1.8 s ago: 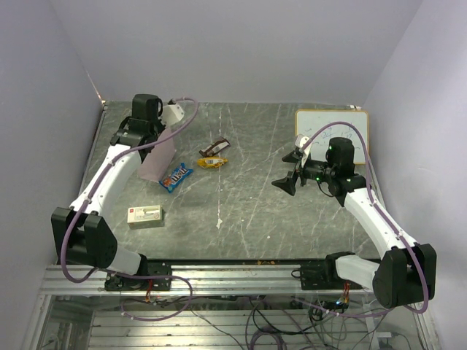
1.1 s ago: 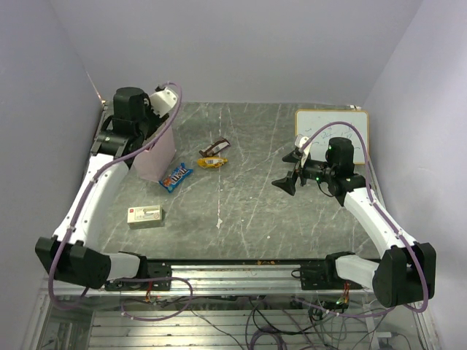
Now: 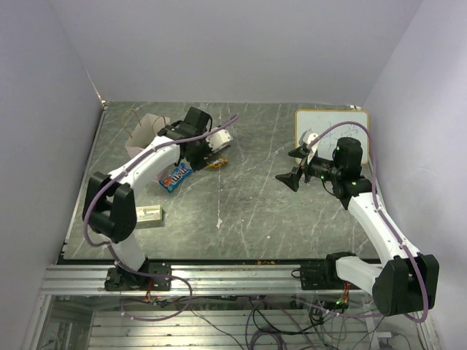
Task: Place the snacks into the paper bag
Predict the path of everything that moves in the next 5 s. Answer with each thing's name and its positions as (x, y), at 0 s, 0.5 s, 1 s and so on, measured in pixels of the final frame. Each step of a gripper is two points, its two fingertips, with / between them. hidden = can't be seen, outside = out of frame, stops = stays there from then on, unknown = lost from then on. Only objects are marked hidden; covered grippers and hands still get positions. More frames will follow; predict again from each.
blue M&M's packet: (176, 177) (176, 177) (176, 177) (176, 179) (179, 180) (184, 170) (174, 148) (147, 129) (136, 124) (143, 128) (149, 137)
robot's left gripper: (192, 147)/(202, 166) (186, 166)/(194, 183) (180, 162)/(190, 178) (179, 172)/(186, 184) (183, 176)/(188, 182) (193, 163)/(196, 168) (183, 130)/(187, 136) (140, 101)/(147, 105) (132, 98)/(138, 101) (143, 107)/(149, 110) (148, 120)/(153, 123)

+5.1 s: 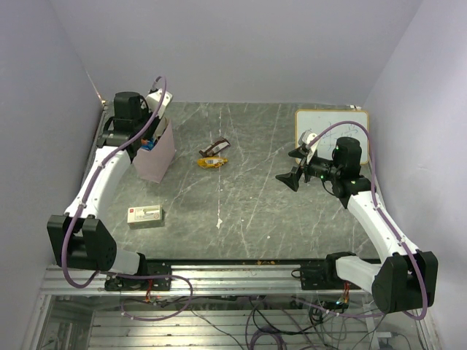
robot's left gripper: (148, 122)/(153, 125) (148, 126)/(153, 129) (147, 127)/(154, 131) (142, 124)/(154, 131) (119, 106)/(143, 116) (150, 105)/(172, 121) (203, 127)/(214, 147) (219, 147)/(225, 162) (225, 159)/(228, 169) (224, 165)/(225, 169) (220, 159)/(221, 161)
robot's right gripper: (276, 176)/(288, 154) (276, 176)/(288, 154) (276, 176)/(288, 154) (276, 176)/(288, 154) (276, 176)/(288, 154) (276, 176)/(288, 154) (278, 173)/(292, 152) (283, 168)/(300, 150) stops

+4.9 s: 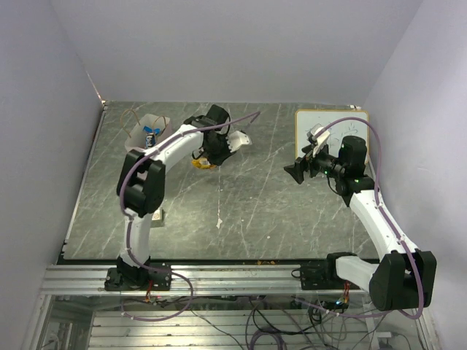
yellow snack packet: (207, 163) (196, 150) hidden (137, 124) (144, 126) (150, 130) (151, 134) (152, 138) (153, 142) stops
robot's left gripper: (222, 163)/(222, 165) (214, 144)/(215, 146) (178, 118)/(180, 120) (141, 101)/(143, 102) (152, 107)/(154, 108) (160, 112)/(162, 113) (159, 118)/(161, 118) (153, 117)/(160, 120) (148, 112)/(158, 116) (137, 89)/(163, 100) (186, 96)/(205, 115)

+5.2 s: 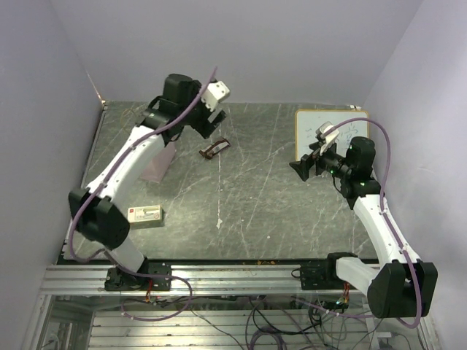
brown chocolate bar: (215, 148) (215, 148) (215, 148) (215, 148) (215, 149) (215, 152) (216, 145) (196, 127) (169, 112) (148, 113) (150, 126)
robot's left gripper: (203, 106)/(219, 126) (216, 130)/(227, 146) (213, 144)/(223, 158) (209, 147)/(217, 158) (209, 152)/(215, 160) (211, 155)/(214, 159) (211, 144)/(213, 148) (202, 132)/(204, 135) (150, 114)/(153, 116) (139, 122)/(142, 124) (143, 132)/(147, 134)

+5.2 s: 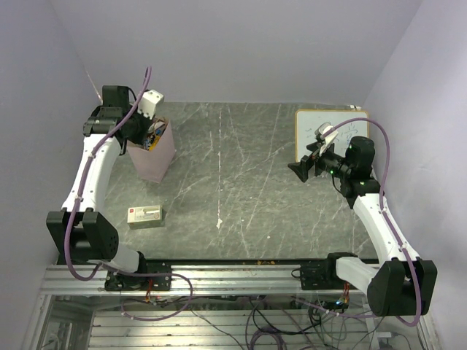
brown chocolate bar: (151, 131) (151, 131) (151, 133) (151, 138) (150, 142) stops
robot's left gripper: (144, 134)/(147, 136) (142, 134)/(146, 137) (143, 135)/(147, 137) (140, 134)/(151, 140) (129, 122)/(145, 130) (111, 118)/(140, 126) (110, 120)/(140, 123) (105, 122)/(137, 127) (117, 123)/(147, 127) (112, 132)/(142, 135) (109, 132)/(140, 134)
robot's right gripper: (288, 164)/(306, 146) (288, 164)/(306, 146) (288, 164)/(306, 146) (288, 164)/(306, 146) (289, 164)/(307, 146) (306, 142)/(331, 131) (319, 134)/(347, 128) (324, 136)/(354, 133) (323, 136)/(353, 133) (329, 137)/(360, 133) (328, 140)/(359, 133)

